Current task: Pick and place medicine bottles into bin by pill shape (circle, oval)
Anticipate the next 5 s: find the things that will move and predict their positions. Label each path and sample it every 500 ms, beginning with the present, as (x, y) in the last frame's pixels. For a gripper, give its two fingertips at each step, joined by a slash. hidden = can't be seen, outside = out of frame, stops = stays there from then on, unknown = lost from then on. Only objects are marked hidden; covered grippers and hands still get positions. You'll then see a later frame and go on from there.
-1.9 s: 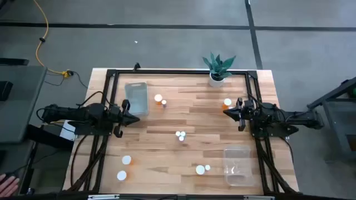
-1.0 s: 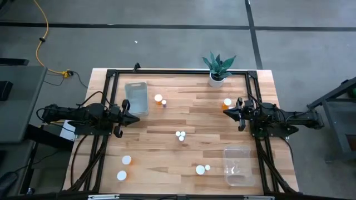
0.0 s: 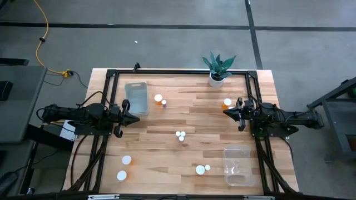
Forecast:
robot's left gripper: (140, 120)/(139, 120) (140, 120)/(139, 120) (140, 120)/(139, 120) (139, 120)/(139, 120) (140, 120)/(139, 120) (128, 108)/(128, 108) (139, 108)/(137, 112) (133, 140)/(127, 149) (129, 150)/(126, 162) stops

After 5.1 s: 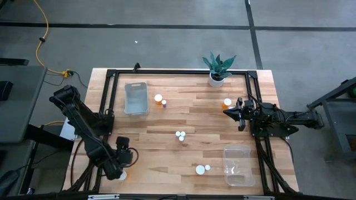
robot's left gripper: (129, 153)/(126, 164) (129, 154)/(126, 165) (129, 154)/(126, 165) (131, 153)/(128, 164) (130, 154)/(128, 162) (130, 134)/(129, 142) (136, 90)/(138, 97) (138, 88)/(140, 94) (140, 90)/(141, 96) (141, 88)/(143, 94) (141, 86)/(143, 95)

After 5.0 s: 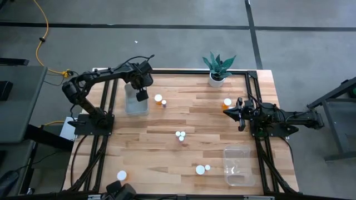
robot's left gripper: (141, 86)/(143, 95) (145, 71)/(150, 80) (151, 79)/(153, 87) (148, 94)/(149, 105) stops
robot's right gripper: (223, 112)/(223, 112) (223, 112)/(223, 112) (223, 112)/(223, 112) (223, 112)/(223, 112) (240, 94)/(240, 94) (225, 91)/(225, 91) (221, 106)/(221, 105) (228, 110)/(235, 108) (227, 110)/(233, 107) stops

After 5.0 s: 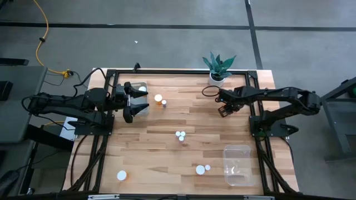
small white-capped vial of pink pills: hidden (210, 108) (207, 119) (220, 146) hidden hidden hidden (234, 156) stops
robot's left gripper: (148, 94)/(149, 104) (148, 94)/(149, 104) (148, 95)/(149, 104) (148, 93)/(149, 104) (148, 93)/(149, 103) (148, 93)/(149, 103) (148, 93)/(149, 103) (148, 93)/(149, 103) (148, 93)/(149, 103) (148, 93)/(150, 104) (154, 92)/(159, 101)
robot's right gripper: (229, 110)/(232, 109) (214, 108)/(216, 105) (207, 114)/(207, 111) (233, 155)/(234, 152) (235, 154)/(238, 152) (234, 154)/(237, 151) (233, 156)/(240, 151) (220, 141)/(224, 136) (195, 120)/(197, 114) (193, 116)/(194, 108) (193, 116)/(194, 108)

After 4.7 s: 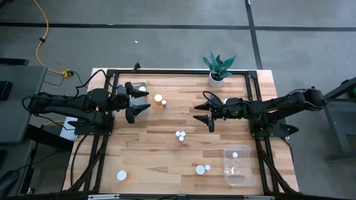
orange pill bottle with white cap: (159, 99) (159, 99) (159, 99) (159, 99) (157, 96) (153, 86) (144, 90) (140, 99) (141, 98) (141, 98) hidden
robot's left gripper: (149, 94)/(151, 104) (156, 92)/(159, 102) (158, 92)/(159, 102) (159, 96)/(159, 105) (159, 96)/(159, 103) (161, 83)/(162, 90) (139, 87)/(141, 93) (139, 92)/(141, 99) (140, 96)/(142, 102) (142, 94)/(143, 101) (142, 86)/(145, 95)

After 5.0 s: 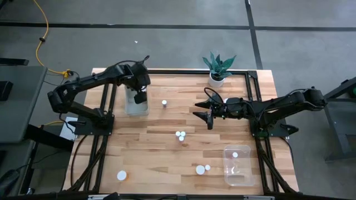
robot's left gripper: (142, 86)/(145, 95) (154, 79)/(156, 89) (156, 92)/(158, 103) stops
robot's right gripper: (193, 112)/(194, 105) (193, 112)/(194, 105) (193, 112)/(194, 104) (202, 98)/(207, 94) (222, 101)/(229, 98) (222, 102)/(230, 101) (224, 100)/(231, 98) (223, 101)/(231, 99) (223, 101)/(233, 99) (223, 103)/(233, 102) (221, 104)/(230, 103)

